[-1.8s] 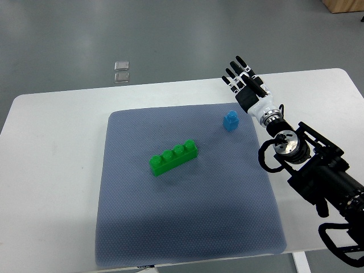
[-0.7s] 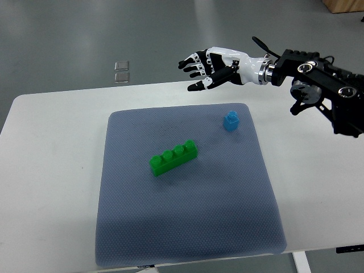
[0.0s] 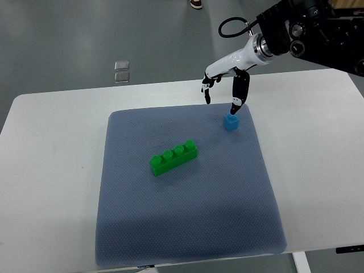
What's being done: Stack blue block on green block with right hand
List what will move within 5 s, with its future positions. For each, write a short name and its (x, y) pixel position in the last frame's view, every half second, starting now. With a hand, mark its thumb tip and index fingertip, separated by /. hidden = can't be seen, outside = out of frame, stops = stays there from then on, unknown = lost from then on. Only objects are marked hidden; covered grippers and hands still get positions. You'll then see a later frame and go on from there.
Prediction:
small blue block: (231, 121) (231, 121) (231, 121) (231, 121) (231, 121) (230, 121) (230, 121) (225, 120) (199, 109) (172, 106) (174, 126)
right robot hand: (232, 113)/(208, 103) (229, 103)/(210, 88) (227, 123)/(212, 107) (231, 129)/(217, 113) (232, 129)/(219, 116) (230, 127)/(219, 117) (228, 126)/(218, 119) (222, 125)/(213, 119) (197, 114)/(186, 109) (170, 111)/(157, 106) (171, 131)/(159, 125)

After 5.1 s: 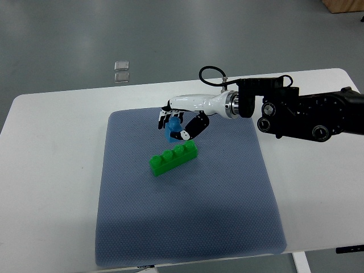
small blue block: (174, 130) (179, 140) (181, 143) (179, 145) (179, 146) (181, 147) (181, 148) (180, 150) stops
right robot hand: (171, 135)/(159, 129) (176, 145)/(165, 139) (178, 147)/(167, 141) (176, 150)/(165, 143) (177, 151)/(166, 144) (179, 151)/(168, 144) (179, 153)/(168, 146) (178, 156)/(167, 149) (178, 157)/(168, 150) (177, 154)/(167, 145) (174, 131)/(165, 113)

